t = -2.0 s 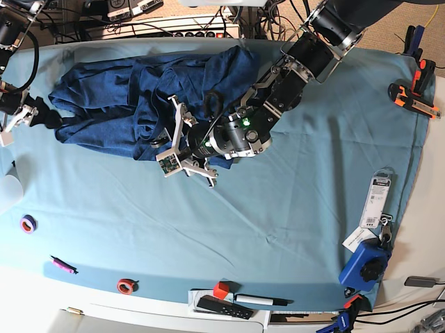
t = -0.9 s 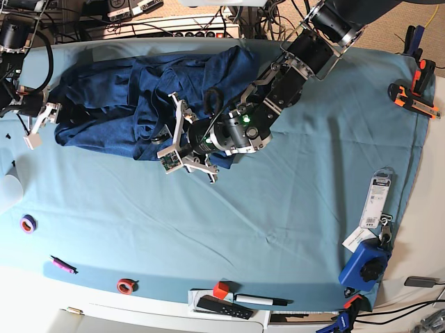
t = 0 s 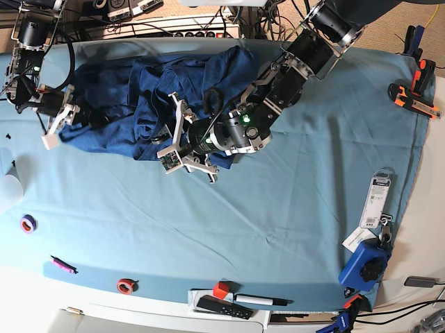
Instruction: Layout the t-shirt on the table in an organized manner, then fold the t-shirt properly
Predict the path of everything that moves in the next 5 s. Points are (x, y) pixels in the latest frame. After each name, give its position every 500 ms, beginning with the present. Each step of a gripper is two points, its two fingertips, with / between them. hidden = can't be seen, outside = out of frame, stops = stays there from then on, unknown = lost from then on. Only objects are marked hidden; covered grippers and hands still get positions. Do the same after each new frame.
dark blue t-shirt: (166, 107) (167, 107) (179, 108) (189, 108) (190, 108) (196, 109) (203, 110) (208, 111) stops
robot's left gripper: (163, 159)/(155, 145) (186, 180)/(176, 167) (257, 170)/(246, 161) (256, 164)/(246, 154) (256, 164)/(246, 154) (256, 164)/(246, 154) (256, 164)/(246, 154) (256, 164)/(246, 154) (256, 164)/(246, 154) (262, 174)/(251, 164) (286, 193)/(275, 184)
robot's right gripper: (111, 114)/(106, 113) (110, 113)/(109, 113) (127, 119)/(125, 120) (179, 113)/(177, 115) (176, 108)/(174, 110) (198, 116)/(196, 118) (207, 122)/(205, 123) (219, 110)/(212, 116) (233, 116)/(224, 127) (243, 111)/(236, 124) (257, 110)/(251, 123)

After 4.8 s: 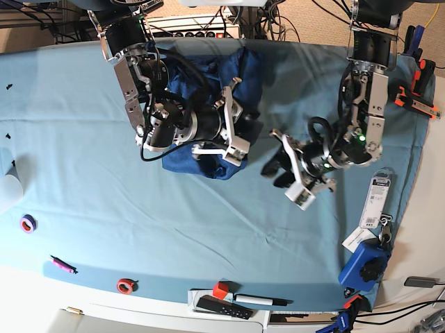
robot's left gripper: (275, 187)/(264, 177) (295, 193)/(284, 185) stops
robot's right gripper: (252, 108)/(245, 120) (242, 142)/(235, 154) (168, 138)/(168, 138) (177, 114)/(177, 114) (204, 105)/(203, 105) (268, 69)/(268, 69) (204, 147)/(203, 147) (216, 157)/(216, 157) (212, 146)/(212, 146) (222, 161)/(222, 161) (255, 160)/(255, 160)

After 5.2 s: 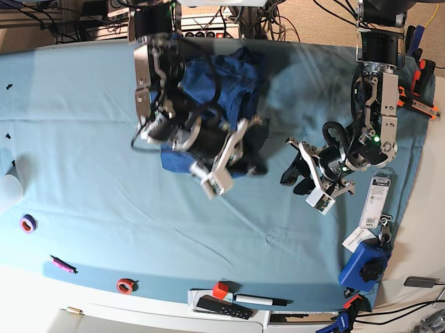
robot's left gripper: (296, 195)/(284, 186) (299, 194)/(287, 186) (297, 196)/(286, 188) (297, 197)/(286, 188) (297, 197)/(286, 188) (297, 197)/(286, 188) (297, 197)/(286, 188) (296, 197)/(285, 188) (296, 197)/(285, 188) (296, 195)/(285, 187) (284, 164)/(266, 151)
robot's right gripper: (267, 162)/(267, 162) (179, 196)/(160, 198) (151, 170)/(144, 167) (190, 162)/(183, 160) (176, 166)/(168, 163) (170, 163)/(161, 159) (159, 160)/(145, 158) (173, 150)/(161, 149) (175, 153)/(164, 151) (178, 150)/(176, 150) (172, 153)/(170, 153)

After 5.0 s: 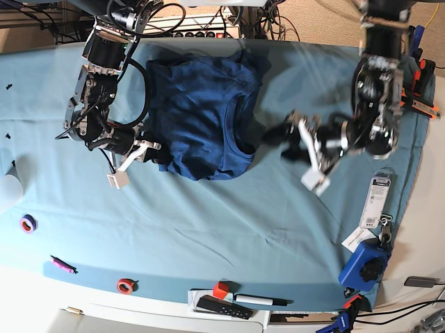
dark blue t-shirt: (202, 116) (202, 116) (202, 116) (202, 116) (201, 116) (199, 117) (179, 123) (137, 113) (101, 98) (91, 95) (100, 103)
robot's left gripper: (284, 164)/(266, 151) (282, 94)/(268, 82) (268, 88)/(254, 76) (246, 76)/(233, 63) (251, 88)/(236, 77) (236, 84)/(234, 82) (235, 111)/(232, 109) (178, 118)/(175, 114) (140, 117)/(137, 113) (134, 116)/(132, 112) (131, 143)/(129, 139)
robot's right gripper: (172, 153)/(170, 153) (172, 153)/(169, 153) (172, 153)/(169, 153) (172, 153)/(169, 153) (171, 153)/(169, 153) (171, 153)/(169, 153) (141, 154)/(139, 153) (105, 131)/(104, 130) (58, 100)/(58, 98) (50, 91)/(50, 90) (65, 91)/(65, 89)

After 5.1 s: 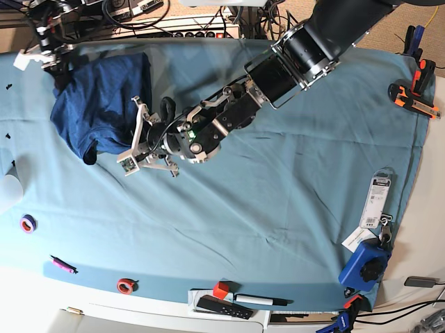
robot's left gripper: (130, 146)/(128, 141) (131, 149)/(129, 145) (132, 150)/(128, 144) (136, 158)/(127, 141) (137, 158)/(127, 141) (143, 206)/(141, 202) (112, 144)/(112, 143) (125, 140)/(125, 140) (134, 134)/(134, 133) (138, 137)/(138, 137) (139, 138)/(139, 137)
robot's right gripper: (69, 91)/(69, 89) (67, 82)/(67, 81) (67, 83)/(67, 82) (51, 90)/(51, 85) (40, 73)/(39, 67) (7, 79)/(7, 78) (16, 99)/(15, 99) (96, 119)/(96, 119) (87, 118)/(87, 118) (79, 103)/(78, 103) (58, 85)/(58, 85)

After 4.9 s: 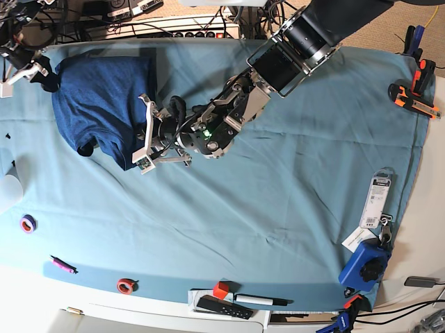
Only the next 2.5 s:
robot's left gripper: (138, 137)/(138, 137) (176, 195)/(176, 195) (285, 178)/(284, 178) (340, 60)/(339, 60) outside outside
robot's right gripper: (61, 86)/(61, 86) (1, 93)/(1, 93) outside outside (88, 2)/(88, 2) outside

